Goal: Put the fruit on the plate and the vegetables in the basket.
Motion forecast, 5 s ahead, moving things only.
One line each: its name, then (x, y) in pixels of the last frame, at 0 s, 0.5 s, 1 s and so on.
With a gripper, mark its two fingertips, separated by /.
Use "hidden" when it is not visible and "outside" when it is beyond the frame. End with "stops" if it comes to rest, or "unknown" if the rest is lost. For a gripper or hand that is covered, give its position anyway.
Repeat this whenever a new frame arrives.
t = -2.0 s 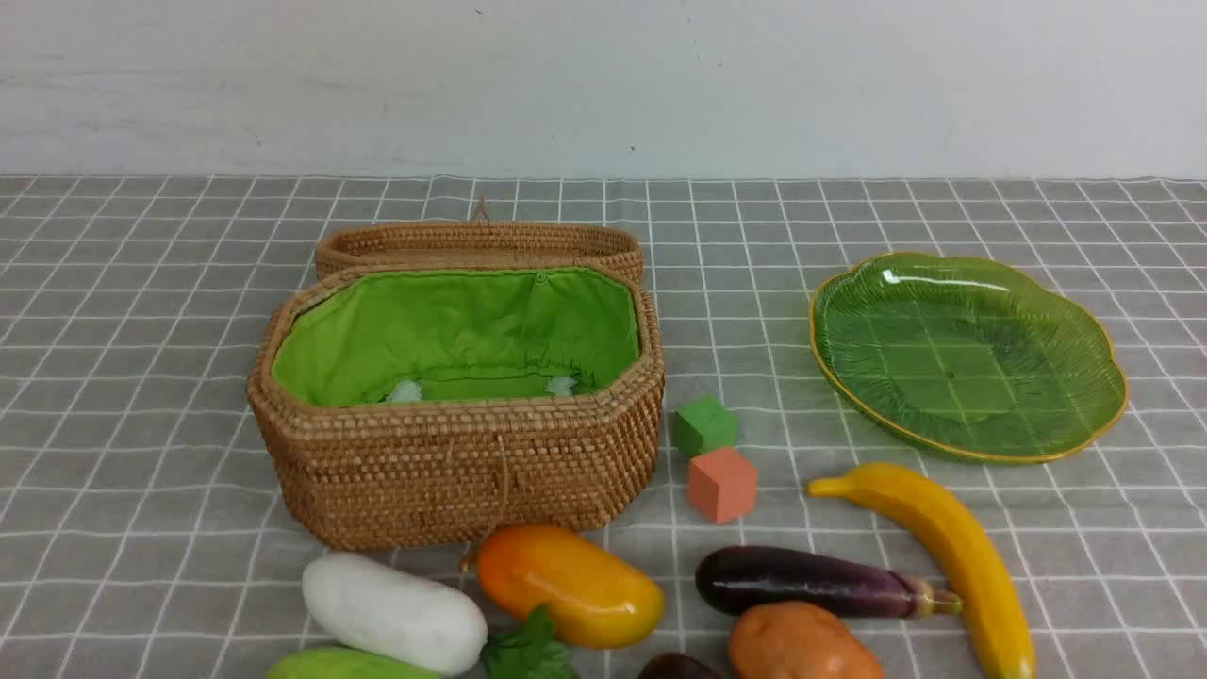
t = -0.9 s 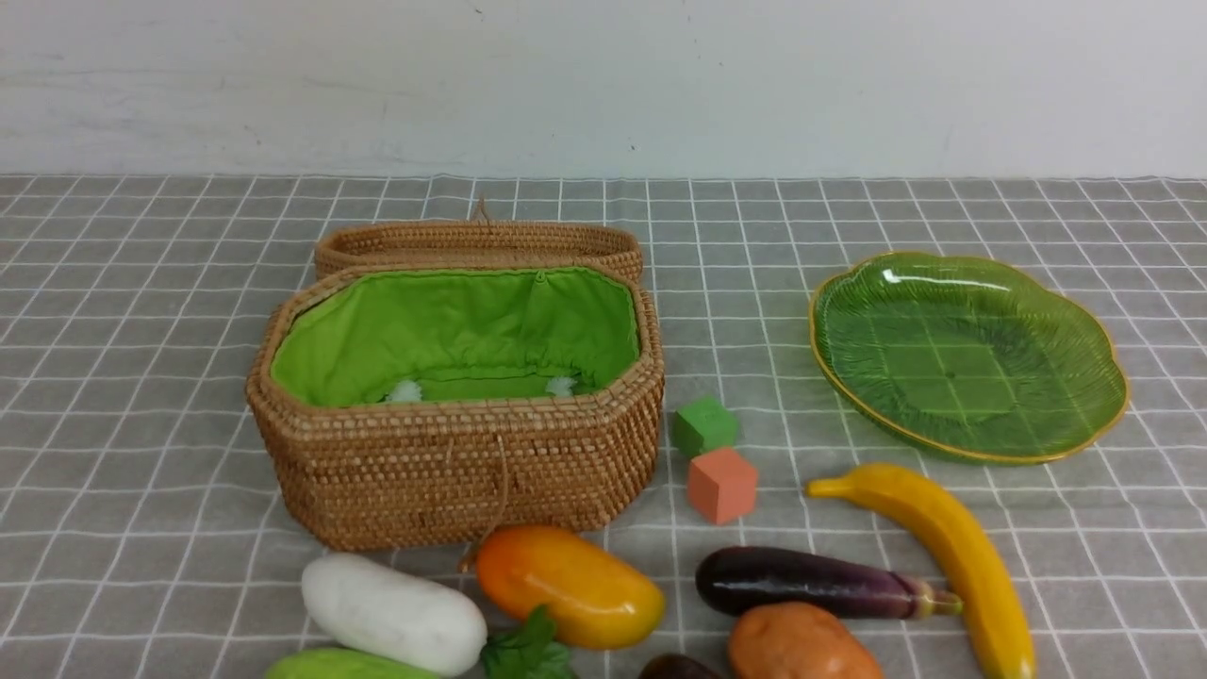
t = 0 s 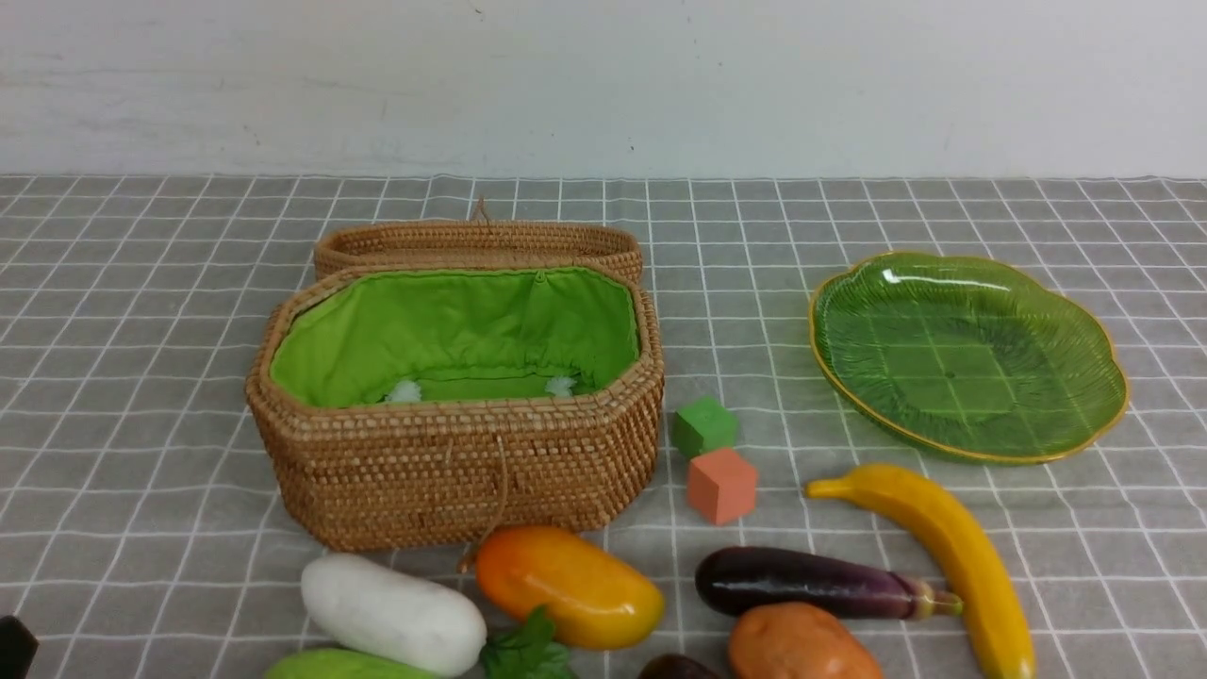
green cucumber: (355, 673) (355, 673) (355, 673) (355, 673) (351, 675) (324, 675) (317, 360) (389, 281) (442, 366) (466, 385) (466, 385)
white radish with leaves: (407, 617) (407, 617) (407, 617) (407, 617) (420, 611) (425, 605) (423, 604) (422, 604) (422, 604) (422, 604) (417, 563)
robot's left gripper: outside/(17, 645) outside outside outside/(223, 646) outside/(383, 656) outside (264, 427)/(336, 364) (352, 272)/(413, 218) (266, 320)/(366, 272) (221, 585)/(327, 518) (357, 631)/(436, 566)

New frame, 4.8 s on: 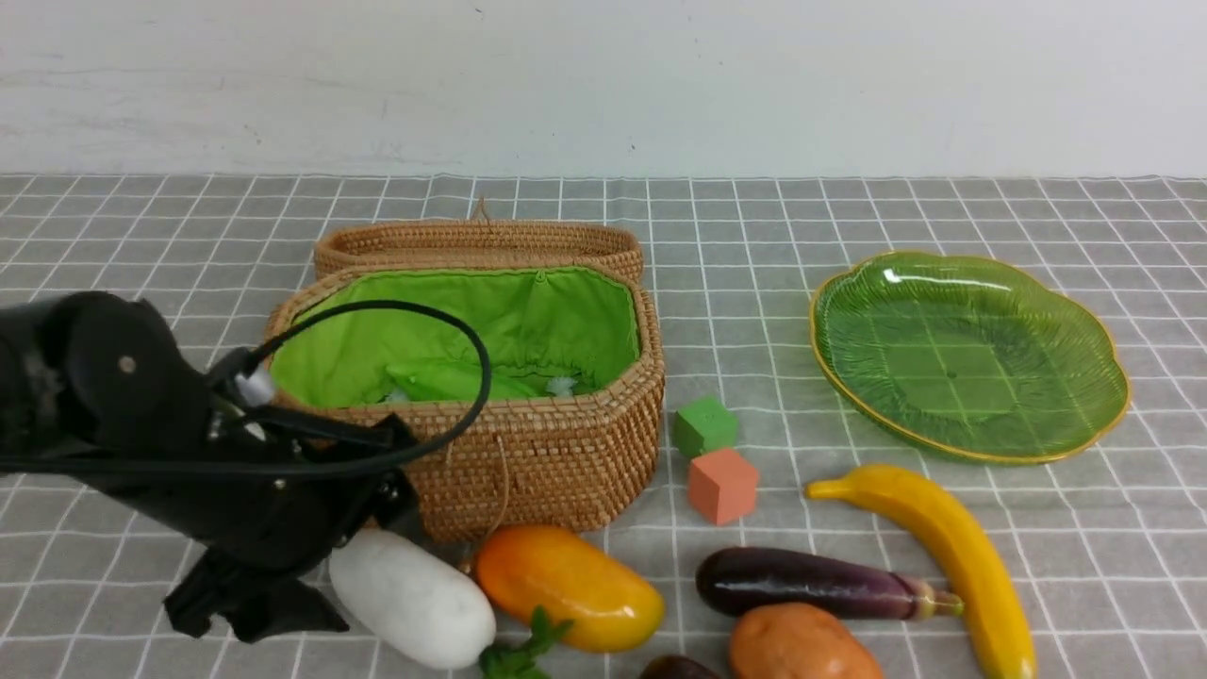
white radish with leaves: (422, 604) (409, 502) (395, 399) (430, 344) (432, 353) (415, 379) hidden hidden hidden hidden hidden
robot's left gripper: (340, 612)/(422, 543) (362, 632)/(431, 577) (318, 512)/(389, 436) (384, 304)/(420, 227) (379, 338)/(440, 272) (350, 338)/(428, 287) (13, 550)/(13, 550) outside outside outside outside

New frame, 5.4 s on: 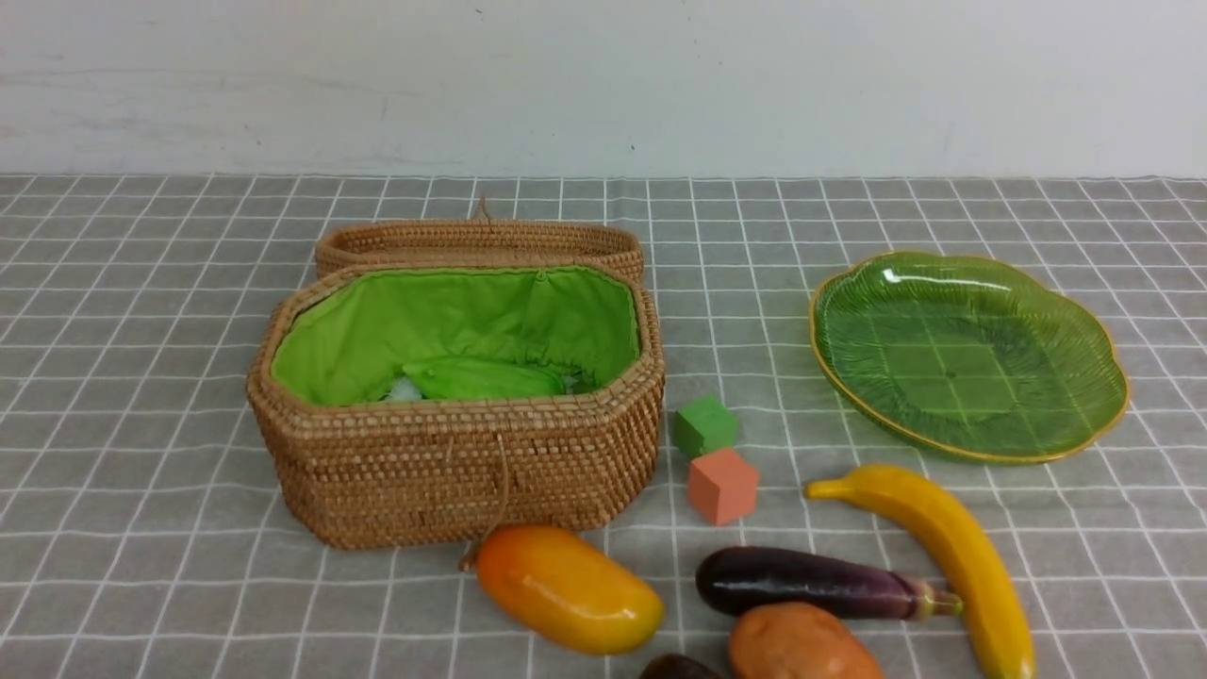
brown potato: (805, 653) (805, 653) (805, 653) (803, 653) (724, 494) (584, 244) (534, 346) (560, 373) stops
orange mango: (568, 587) (568, 587) (568, 587) (568, 587) (568, 587) (568, 587) (568, 587) (564, 582) (548, 559) (612, 470) (913, 251)
purple eggplant: (818, 585) (818, 585) (818, 585) (818, 584) (821, 607) (823, 642) (819, 615) stops
robot's right gripper: outside outside (970, 547)/(1011, 509) outside/(852, 628) (768, 650)/(824, 590) (536, 227)/(603, 196) (497, 257)/(574, 230) (522, 560)/(584, 497) (527, 625)/(575, 550) (511, 484)/(577, 417) (881, 251)/(951, 240)

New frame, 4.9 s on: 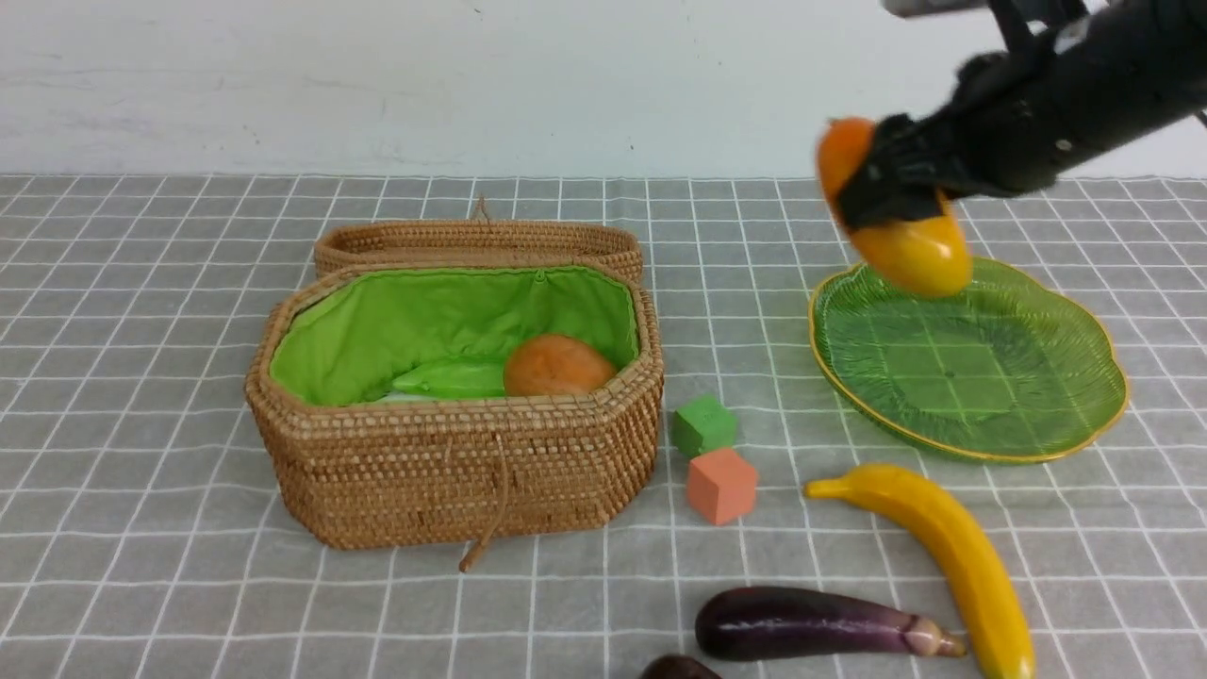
orange mango: (892, 209) (920, 312) (909, 362) (922, 369) (908, 364) stops
yellow banana: (952, 551) (952, 551) (955, 552) (983, 513) (1050, 232) (988, 349) (966, 341) stops
purple eggplant: (820, 624) (820, 624) (820, 624) (820, 624) (820, 624) (820, 624) (820, 624) (808, 553) (748, 329) (459, 190) (392, 372)
robot's right gripper: (850, 214)/(923, 196) (892, 287)/(960, 283) (925, 375)/(1007, 376) (951, 576)/(994, 571) (1042, 241)/(1086, 246) (996, 324)/(1081, 337) (862, 483)/(892, 415) outside/(798, 606) (731, 343)/(741, 295) (415, 260)/(448, 219) (363, 328)/(421, 253)

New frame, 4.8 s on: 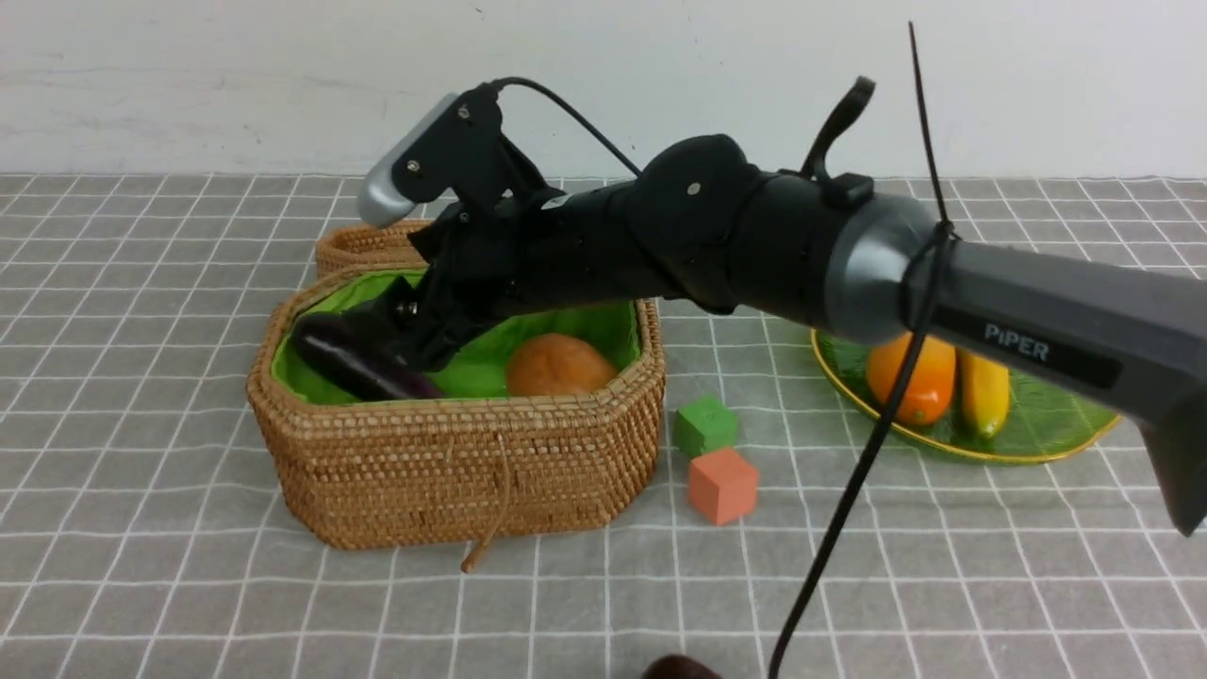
purple eggplant: (383, 370) (409, 375) stops
dark purple mangosteen: (679, 675) (679, 675) (679, 675) (822, 302) (1009, 354) (1042, 343) (1041, 330) stops
robot's right gripper: (360, 323)/(420, 251) (590, 579)/(617, 485) outside/(698, 674) (796, 315)/(862, 290) (1006, 341)/(1078, 348) (1070, 329)/(1159, 335) outside outside outside outside outside

